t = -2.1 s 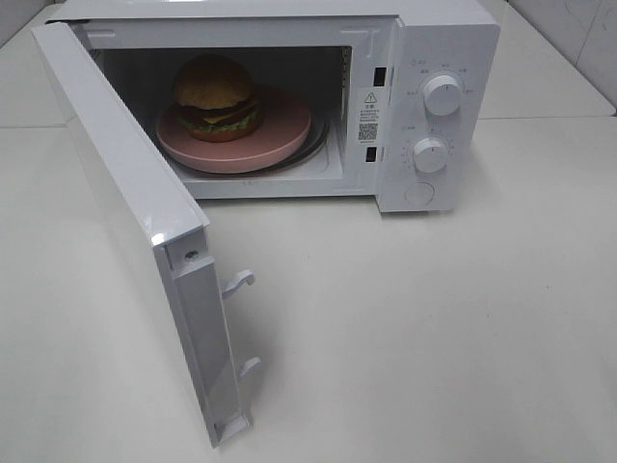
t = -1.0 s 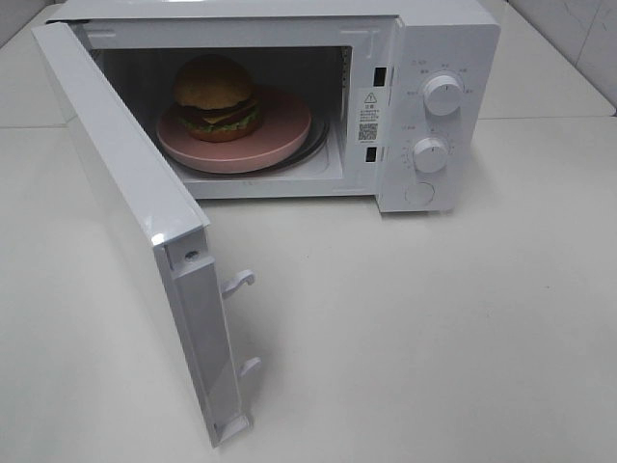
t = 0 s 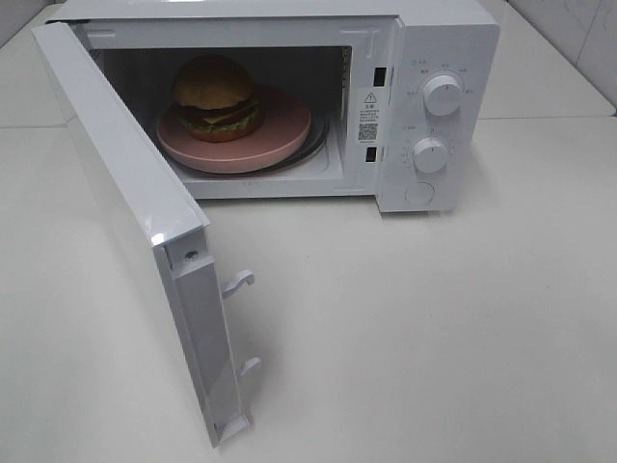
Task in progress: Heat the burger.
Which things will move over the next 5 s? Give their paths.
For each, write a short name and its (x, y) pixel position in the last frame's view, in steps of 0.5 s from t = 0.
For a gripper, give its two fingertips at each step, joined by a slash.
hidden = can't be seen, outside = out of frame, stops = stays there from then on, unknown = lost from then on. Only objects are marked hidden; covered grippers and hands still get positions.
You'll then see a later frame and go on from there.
left gripper: outside outside outside outside outside outside outside outside (30, 120)/(34, 129) (53, 134)/(56, 143) (79, 149)/(83, 158)

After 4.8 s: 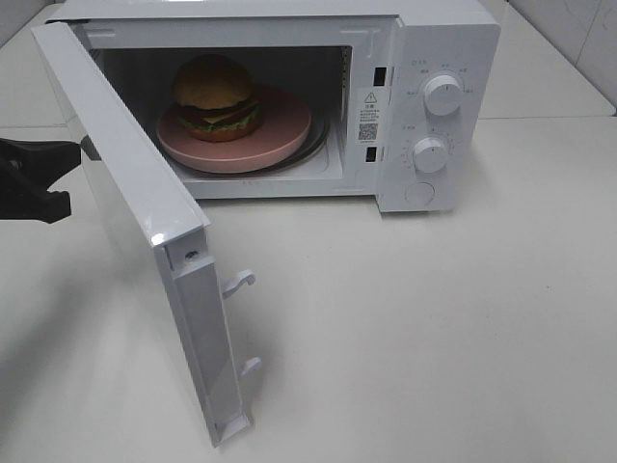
white microwave door: (141, 218) (165, 205) (181, 192) (204, 170) (226, 139) (228, 125) (228, 123) stops
left gripper: (75, 148)/(79, 156) (86, 150)/(90, 160) (101, 152)/(105, 162) (116, 146)/(120, 156) (120, 130)/(124, 139) (132, 125)/(136, 133) (177, 132)/(181, 140) (233, 125)/(237, 132) (276, 91)/(280, 98) (250, 58)/(256, 66) (196, 41)/(208, 49)

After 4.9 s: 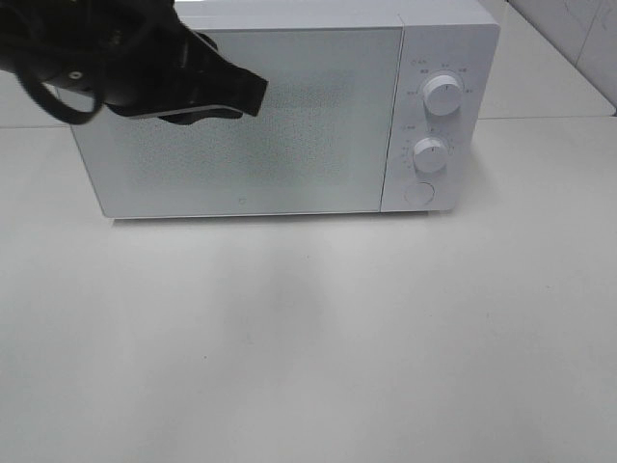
left gripper: (202, 39)/(212, 46) (172, 52)/(191, 58) outside outside outside outside outside outside outside outside outside

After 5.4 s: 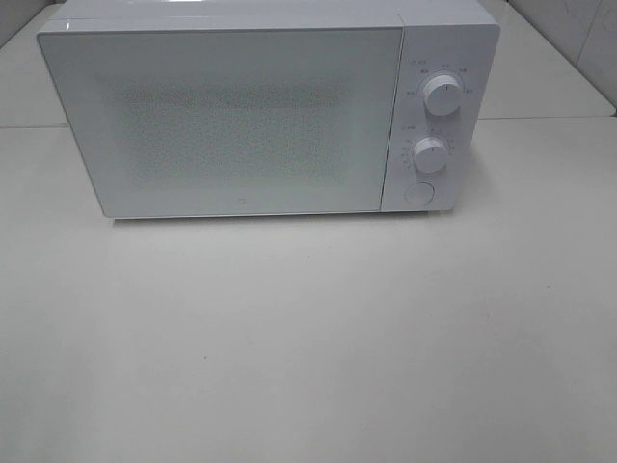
right gripper: outside outside (595, 89)/(615, 81) (540, 139)/(611, 129) (474, 191)/(547, 182) (408, 171)/(476, 165) (399, 160)/(463, 156) (401, 156)/(463, 153) (406, 149)/(466, 147) (406, 153)/(463, 151) (410, 154)/(457, 152)

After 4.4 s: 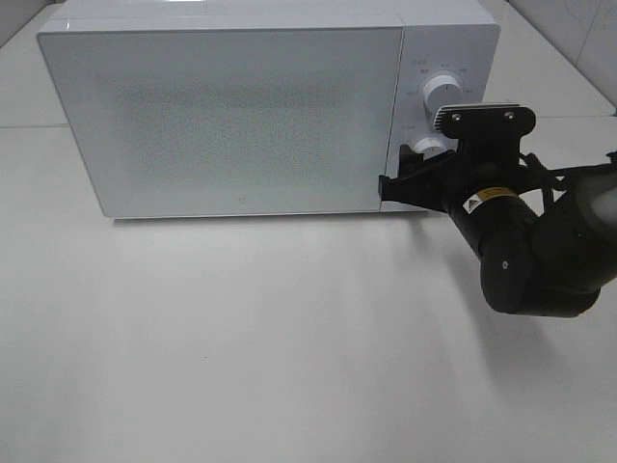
right gripper: (405, 152)/(465, 150) (409, 154)/(458, 151) (413, 155)/(452, 152) (422, 145)/(439, 165) (434, 140)/(427, 172) (436, 138)/(419, 179) (436, 135)/(413, 186) (435, 133)/(407, 193) (440, 132)/(415, 199) (446, 131)/(427, 204) (458, 107)/(479, 161)

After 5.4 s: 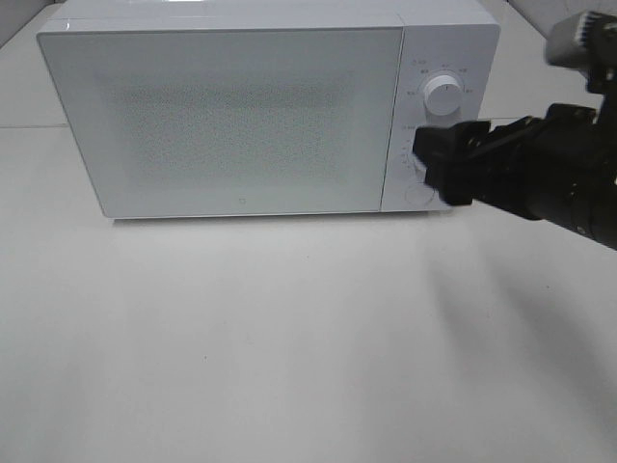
right gripper: (420, 140)/(472, 130) (495, 159)/(570, 120) outside outside outside outside outside outside outside outside outside

